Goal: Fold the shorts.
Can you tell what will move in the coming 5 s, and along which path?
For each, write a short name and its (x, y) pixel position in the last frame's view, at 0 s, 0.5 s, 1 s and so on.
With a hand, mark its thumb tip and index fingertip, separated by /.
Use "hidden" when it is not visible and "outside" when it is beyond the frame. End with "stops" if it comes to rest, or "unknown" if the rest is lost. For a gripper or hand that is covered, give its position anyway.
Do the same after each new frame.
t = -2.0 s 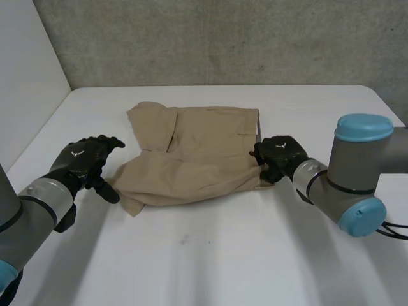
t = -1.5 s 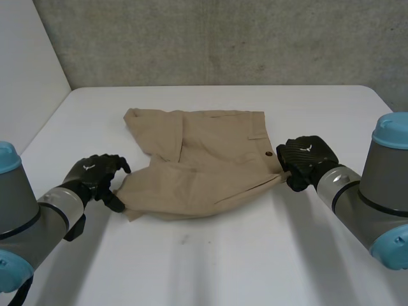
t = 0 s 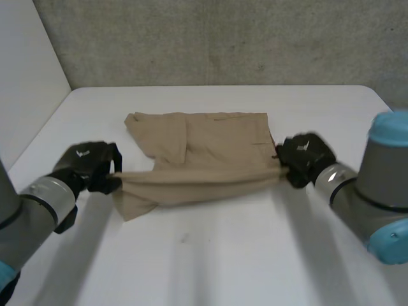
khaki shorts: (199, 159) (213, 169) (225, 69) (222, 97) (219, 170) (221, 197) (224, 211) stops
left black-gloved robot hand: (117, 183)/(119, 171) (110, 158)/(113, 146) outside (140, 180)/(145, 160) (130, 218)/(137, 198) (146, 217)/(160, 191) (186, 175)/(209, 138) (206, 167)/(228, 136) (198, 167)/(217, 143) (195, 156)/(212, 136) (198, 155)/(219, 135)
right black-gloved robot hand: (289, 177)/(282, 164) (306, 147)/(295, 132) (312, 58)/(305, 46) (297, 112)/(289, 98) (294, 203)/(283, 188) (301, 232)/(288, 216) (304, 244)/(289, 228) (305, 251)/(289, 235) (305, 254)/(289, 238) (304, 257)/(289, 241) (302, 260)/(287, 244)

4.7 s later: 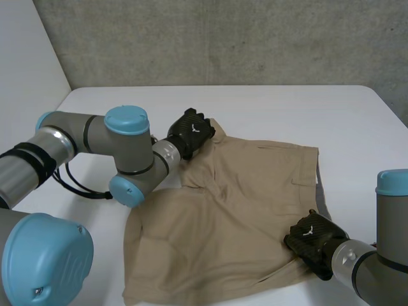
left black-gloved robot hand: (197, 152)/(213, 133) (199, 157)/(222, 136) (200, 160)/(225, 139) (199, 158)/(219, 138) (184, 159)/(201, 140) (155, 173)/(175, 151) (143, 173)/(163, 138) (149, 169)/(163, 134) (149, 182)/(164, 150) (145, 180)/(160, 147) (150, 183)/(163, 155)

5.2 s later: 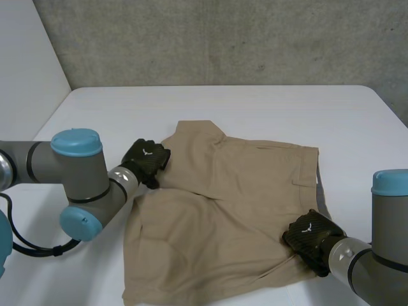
khaki shorts: (221, 214) (220, 214) (223, 209) (225, 204) (227, 197) (224, 210) (226, 206) (230, 188) (231, 185) (247, 191) (225, 188)
left black-gloved robot hand: (156, 186)/(166, 161) (140, 182)/(153, 156) (136, 257)/(154, 215) (134, 290)/(154, 243) (132, 261)/(151, 225) (120, 241)/(138, 205) (135, 198)/(151, 162) (169, 139)/(185, 104) (153, 187)/(168, 129) (141, 208)/(154, 149) (132, 173)/(142, 108)
right black-gloved robot hand: (301, 256)/(286, 239) (301, 256)/(286, 239) (302, 235)/(290, 218) (308, 222)/(296, 204) (320, 221)/(304, 201) (320, 227)/(302, 205) (315, 199)/(298, 169) (307, 147)/(295, 105) (316, 212)/(305, 158) (348, 213)/(340, 183) (214, 206)/(202, 188)

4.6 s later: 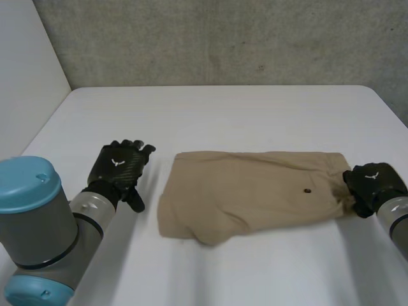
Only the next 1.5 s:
khaki shorts: (251, 193) (219, 187) (214, 200) (215, 202)
left black-gloved robot hand: (140, 208)/(152, 149) (130, 164)/(140, 98) (182, 182)/(193, 123) (172, 169)/(178, 106)
right black-gloved robot hand: (356, 208)/(348, 184) (178, 205)/(165, 189) (238, 178)/(219, 122) (256, 158)/(243, 99)

